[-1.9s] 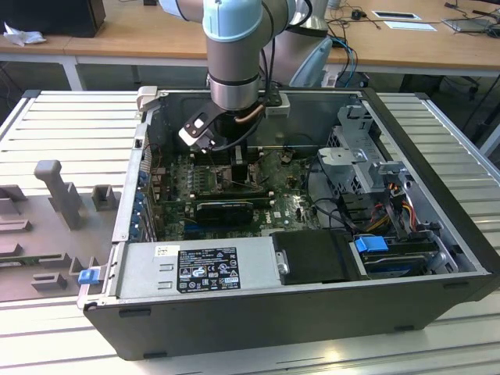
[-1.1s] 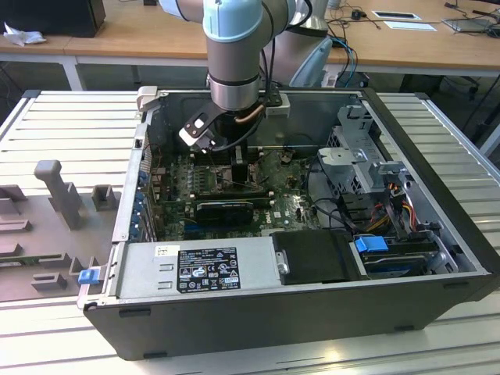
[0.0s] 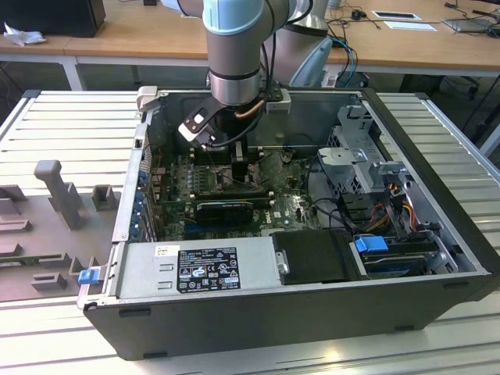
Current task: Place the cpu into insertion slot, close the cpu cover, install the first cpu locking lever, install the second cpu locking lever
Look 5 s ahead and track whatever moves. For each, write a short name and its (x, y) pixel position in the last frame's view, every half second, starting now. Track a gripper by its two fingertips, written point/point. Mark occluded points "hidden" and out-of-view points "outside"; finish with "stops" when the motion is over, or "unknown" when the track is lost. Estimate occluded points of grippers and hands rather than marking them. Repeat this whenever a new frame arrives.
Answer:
gripper: (239, 183)/(238, 171) (238, 177)/(238, 176) (238, 176)/(238, 176) (238, 176)/(238, 175) (238, 174)/(238, 174) (242, 174)/(242, 174) (244, 174)/(244, 174) (244, 170)/(244, 170) (244, 168)/(244, 168) (245, 163)/(245, 163) (245, 159)/(245, 158)

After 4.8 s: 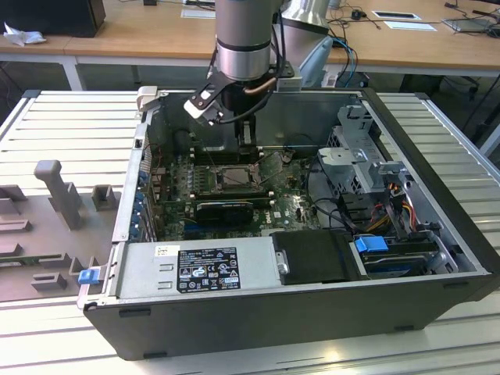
gripper: (245, 161)/(245, 160) (245, 157)/(245, 156) (245, 154)/(245, 154) (246, 151)/(246, 151) (251, 151)/(251, 151) (254, 151)/(254, 151) (257, 150)/(257, 150) (259, 150)/(259, 150) (261, 150)/(261, 149) (264, 149)/(264, 149) (268, 149)/(268, 149)

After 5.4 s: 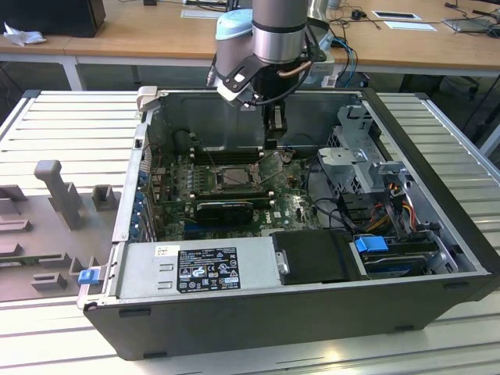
gripper: (270, 149)/(270, 149) (273, 149)/(273, 149) (276, 149)/(275, 149) (279, 149)/(279, 149) (280, 150)/(280, 149) (280, 154)/(280, 153) (282, 156)/(282, 156) (286, 157)/(286, 156) (292, 158)/(292, 158) (291, 162)/(291, 162) (285, 162)/(285, 162)

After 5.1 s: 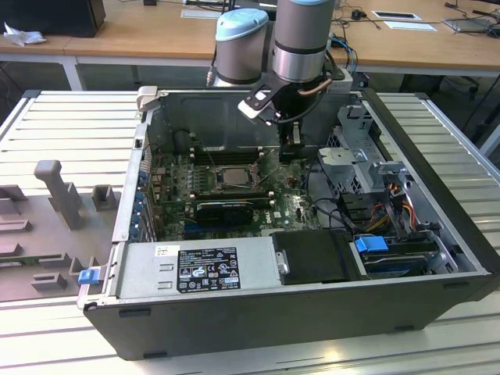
metal CPU socket cover: (267, 165) (264, 163) (261, 162) (259, 162) (257, 161) (256, 161) (254, 161) (244, 170) (237, 177) stops
gripper: (284, 162)/(284, 162) (280, 162)/(280, 162) (276, 162)/(276, 162) (273, 162)/(273, 162) (270, 162)/(270, 162) (267, 162)/(267, 162) (265, 162)/(265, 162) (261, 163)/(261, 162) (258, 163)/(258, 163) (254, 166)/(254, 165) (248, 166)/(248, 166)

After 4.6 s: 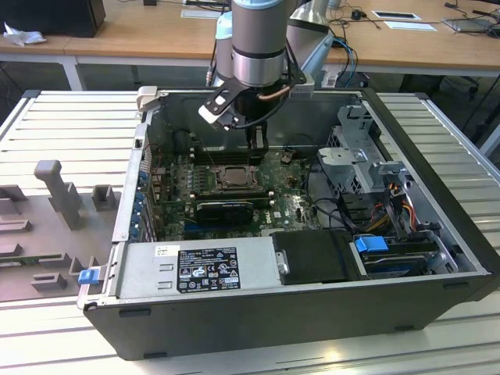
gripper: (253, 166)/(253, 166) (246, 167)/(246, 166) (241, 167)/(241, 167) (238, 167)/(238, 167) (237, 167)/(237, 167) (236, 167)/(236, 167) (237, 165)/(237, 165) (237, 163)/(237, 163) (237, 159)/(237, 159) (238, 150)/(238, 150) (238, 145)/(238, 145)

